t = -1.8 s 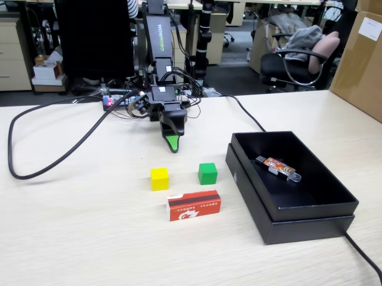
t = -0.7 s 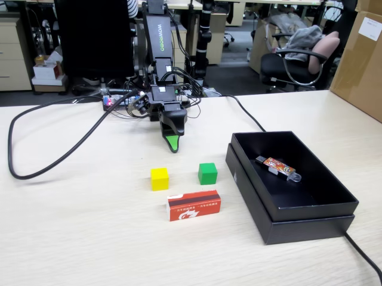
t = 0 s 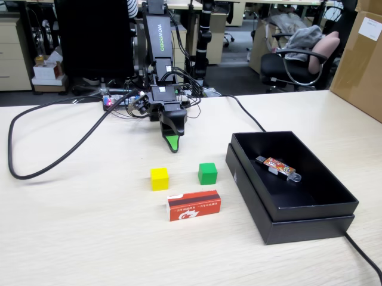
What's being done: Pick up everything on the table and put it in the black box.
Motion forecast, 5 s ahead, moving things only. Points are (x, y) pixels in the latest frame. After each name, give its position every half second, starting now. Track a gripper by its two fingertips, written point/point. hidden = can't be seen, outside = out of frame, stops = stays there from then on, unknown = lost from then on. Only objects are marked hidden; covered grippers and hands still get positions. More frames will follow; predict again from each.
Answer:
green cube: (208, 174) (208, 174) (208, 174) (208, 174) (208, 174) (208, 174) (208, 174) (217, 163) (242, 136) (259, 133) (261, 155)
black robot gripper: (175, 151)/(181, 134) (176, 151)/(183, 134) (181, 149)/(189, 138) (191, 139)/(202, 138) (202, 143)/(214, 151) (205, 156)/(216, 169) (205, 168)/(212, 181) (214, 164)/(221, 176) (238, 139)/(249, 145) (255, 136)/(267, 140) (257, 159)/(268, 163)

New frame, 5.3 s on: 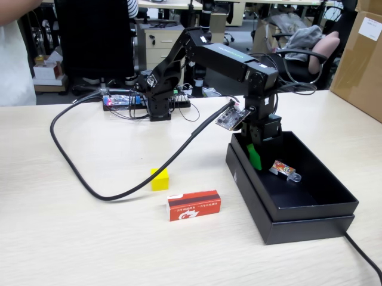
green cube: (258, 160) (262, 167) stops
yellow cube: (159, 179) (159, 179) (159, 179) (159, 179) (159, 179) (159, 179) (161, 176) (178, 161) (243, 121) (260, 141) (258, 151)
black robot gripper: (255, 163)/(266, 168) (261, 140)/(281, 146) (222, 134)/(238, 136) (190, 144)/(200, 150) (162, 158)/(167, 169) (157, 174)/(162, 188) (159, 177)/(163, 189) (176, 163)/(181, 171) (238, 124)/(252, 128) (254, 143)/(268, 148) (253, 147)/(269, 153)

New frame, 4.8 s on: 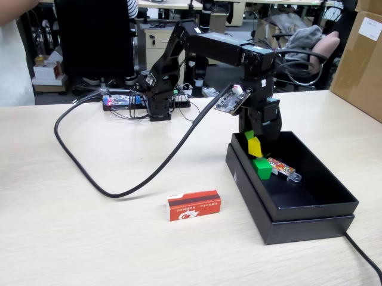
yellow cube: (257, 147) (259, 157) stops
small red and white carton: (193, 206) (193, 206) (193, 206) (193, 206) (193, 205) (192, 202) (196, 183) (225, 139) (275, 136) (288, 136) (288, 142)
black robot gripper: (253, 147)/(268, 153) (252, 148)/(272, 154) (245, 130)/(270, 130) (212, 159)/(230, 168) (190, 180)/(202, 195) (187, 192)/(194, 206) (189, 182)/(195, 195) (213, 141)/(224, 149) (264, 138)/(281, 144) (278, 137)/(294, 143) (278, 138)/(297, 145)

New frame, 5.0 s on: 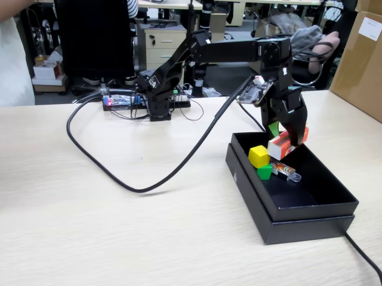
small red and white carton: (288, 142) (285, 164) (284, 173) stops
black robot gripper: (278, 138)/(297, 145) (275, 133)/(298, 136) (246, 130)/(271, 131) (195, 145)/(212, 149) (167, 151)/(179, 154) (168, 153)/(175, 150) (168, 155)/(175, 141) (170, 155)/(178, 141) stops

